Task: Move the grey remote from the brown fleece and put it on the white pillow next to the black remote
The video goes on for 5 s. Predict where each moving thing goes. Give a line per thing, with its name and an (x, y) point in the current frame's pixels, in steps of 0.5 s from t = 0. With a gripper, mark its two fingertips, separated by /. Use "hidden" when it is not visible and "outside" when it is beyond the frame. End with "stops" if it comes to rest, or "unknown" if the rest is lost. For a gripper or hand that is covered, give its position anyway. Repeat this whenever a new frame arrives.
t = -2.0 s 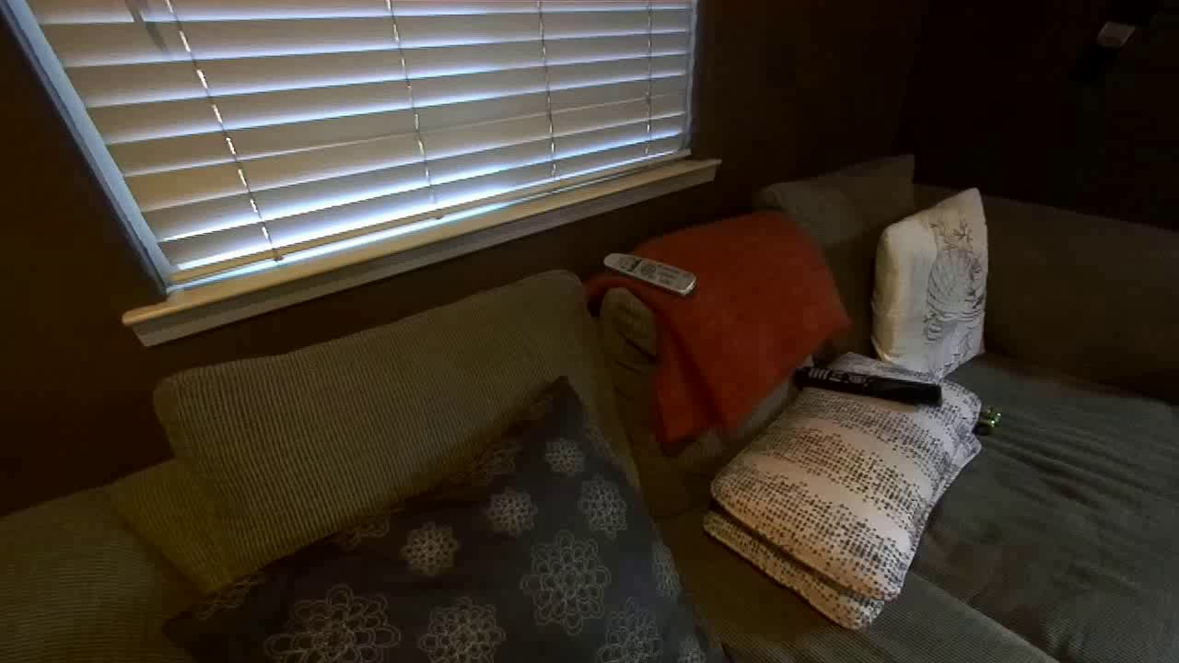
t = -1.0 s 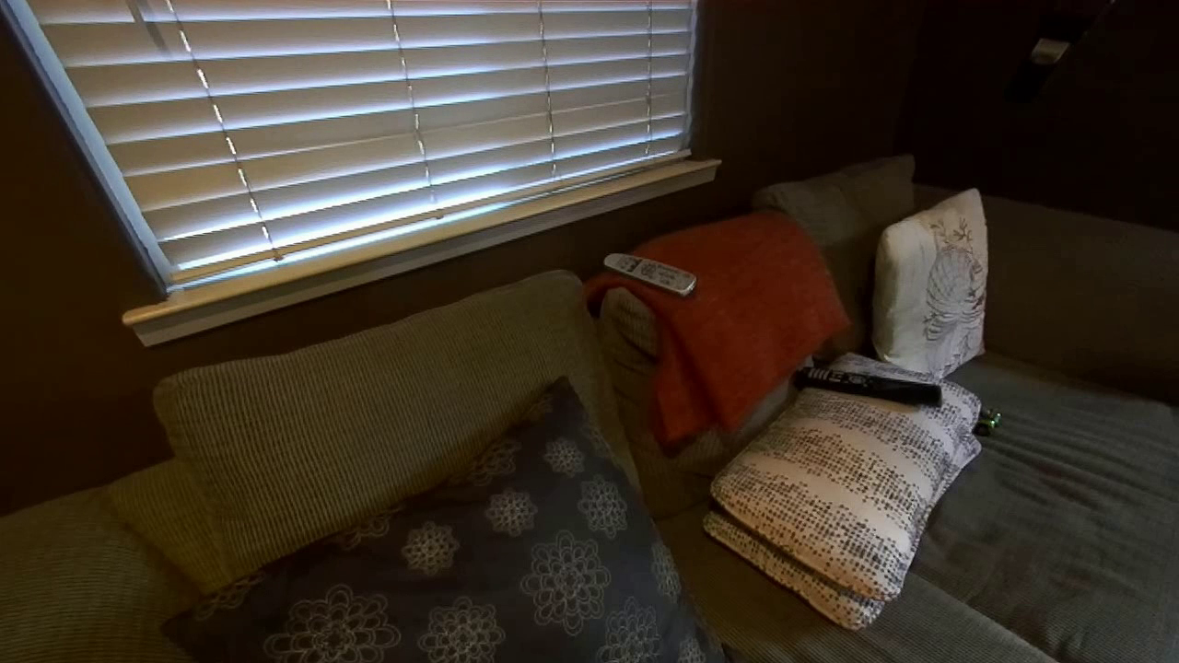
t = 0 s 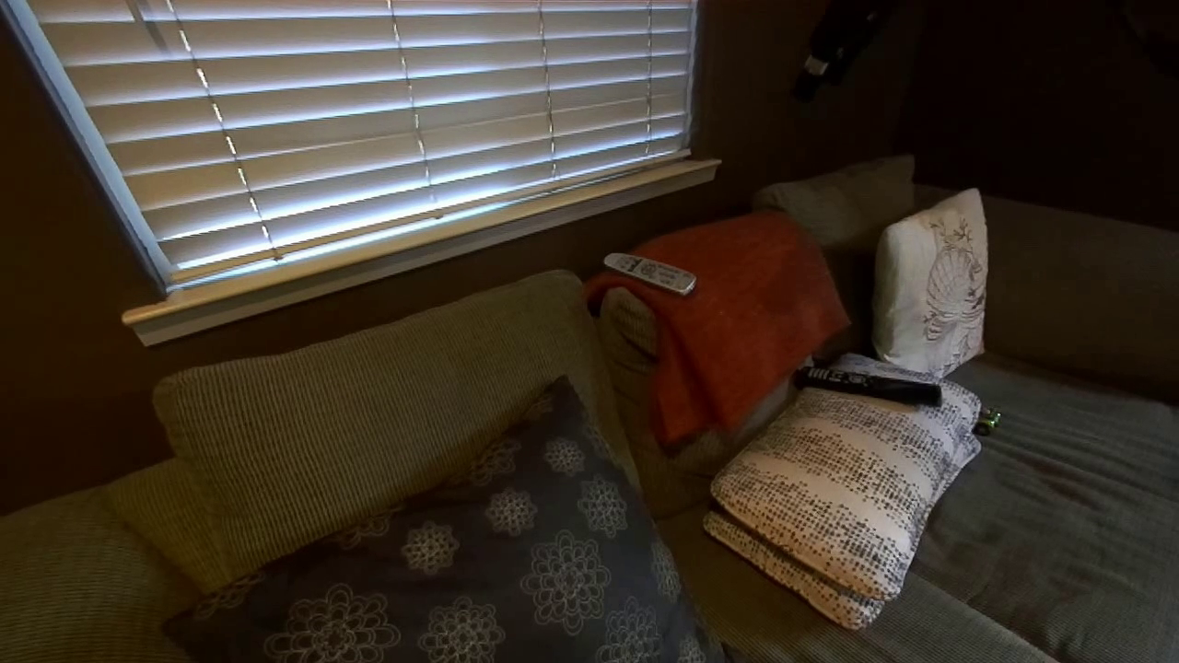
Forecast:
black robot gripper: (801, 98)/(831, 83) (760, 113)/(793, 93) (723, 131)/(760, 104) (715, 157)/(751, 128) (711, 168)/(750, 139) (684, 199)/(721, 174) (657, 218)/(698, 196) (647, 246)/(687, 223) (641, 270)/(678, 243) (640, 282)/(675, 254) (636, 289)/(669, 262)

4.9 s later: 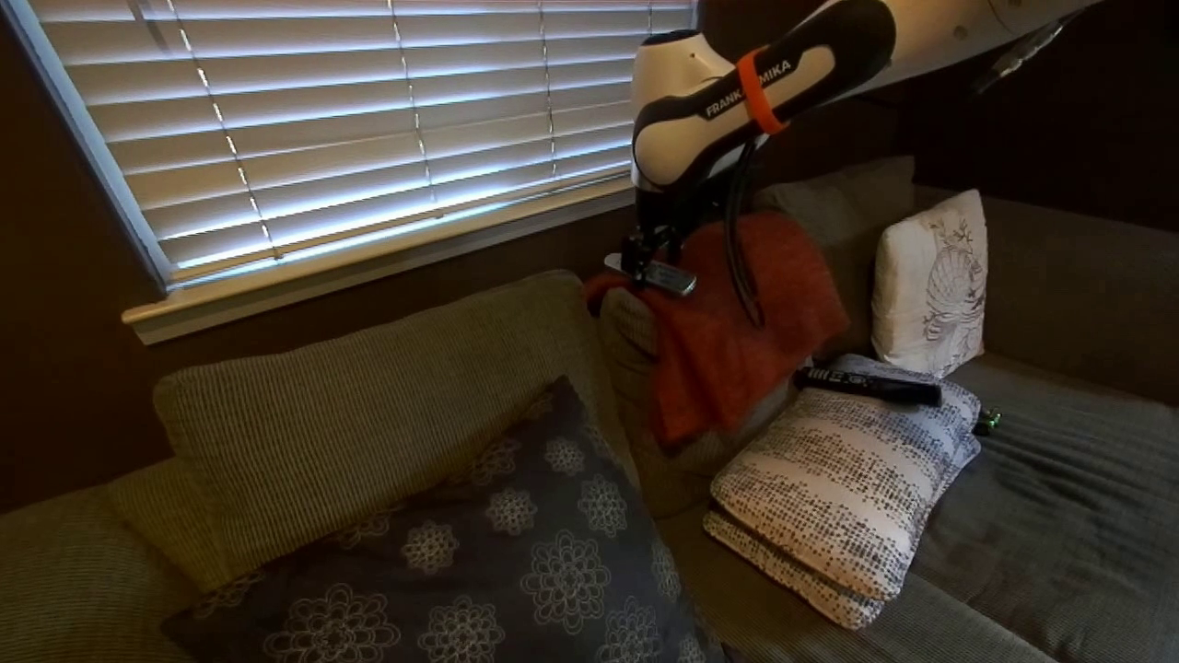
grey remote: (650, 274) (649, 274) (645, 267) (649, 254) (681, 244) (721, 253) (776, 291) (798, 305) (837, 338) (853, 378) (859, 413)
black robot gripper: (636, 289)/(670, 261) (638, 288)/(660, 267) (637, 280)/(653, 262) (642, 267)/(656, 248) (677, 259)/(690, 240) (717, 270)/(729, 250) (772, 308)/(783, 286) (795, 323)/(806, 300) (831, 358)/(841, 332) (852, 399)/(857, 373) (862, 432)/(863, 407)

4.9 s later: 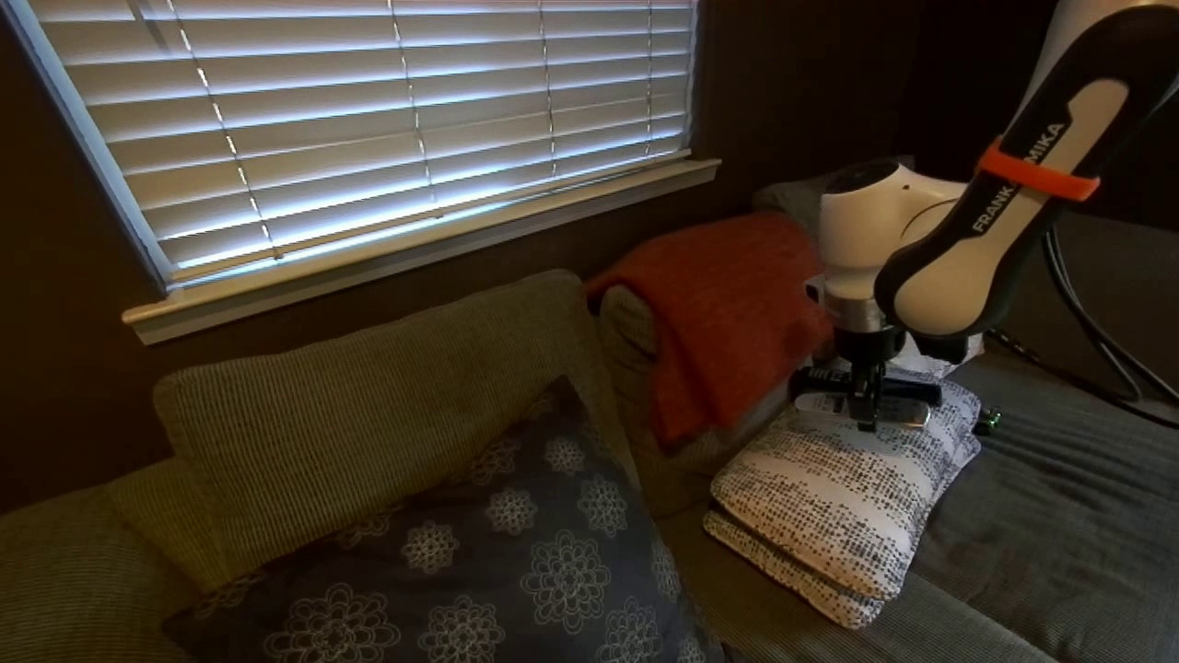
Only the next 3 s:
grey remote: (862, 409) (851, 425) (840, 442) (829, 457) stops
black robot gripper: (866, 429)/(866, 403) (853, 442)/(856, 416) (839, 454)/(847, 430) (827, 465)/(838, 441) (827, 453)/(842, 423) (827, 440)/(845, 405) (827, 431)/(847, 392)

